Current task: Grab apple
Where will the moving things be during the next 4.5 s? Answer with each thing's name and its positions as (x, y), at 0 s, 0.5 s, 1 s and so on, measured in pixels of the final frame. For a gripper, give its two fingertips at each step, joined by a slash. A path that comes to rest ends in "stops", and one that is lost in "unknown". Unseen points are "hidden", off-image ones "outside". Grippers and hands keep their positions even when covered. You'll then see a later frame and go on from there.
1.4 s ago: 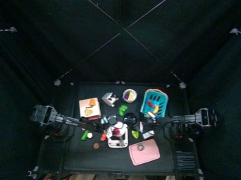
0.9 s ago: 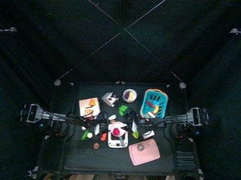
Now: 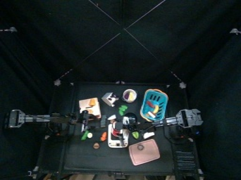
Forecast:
red apple: (116, 132) (116, 132) (116, 132) hidden hidden hidden hidden hidden hidden (113, 127)
robot's right gripper: (116, 134)/(116, 125) (116, 138)/(115, 129) (116, 139)/(114, 131) (116, 136)/(113, 128) (117, 136)/(114, 128) (116, 136)/(114, 128) (116, 135)/(113, 127) (116, 135)/(114, 127) (115, 134)/(113, 126) (111, 131)/(110, 123)

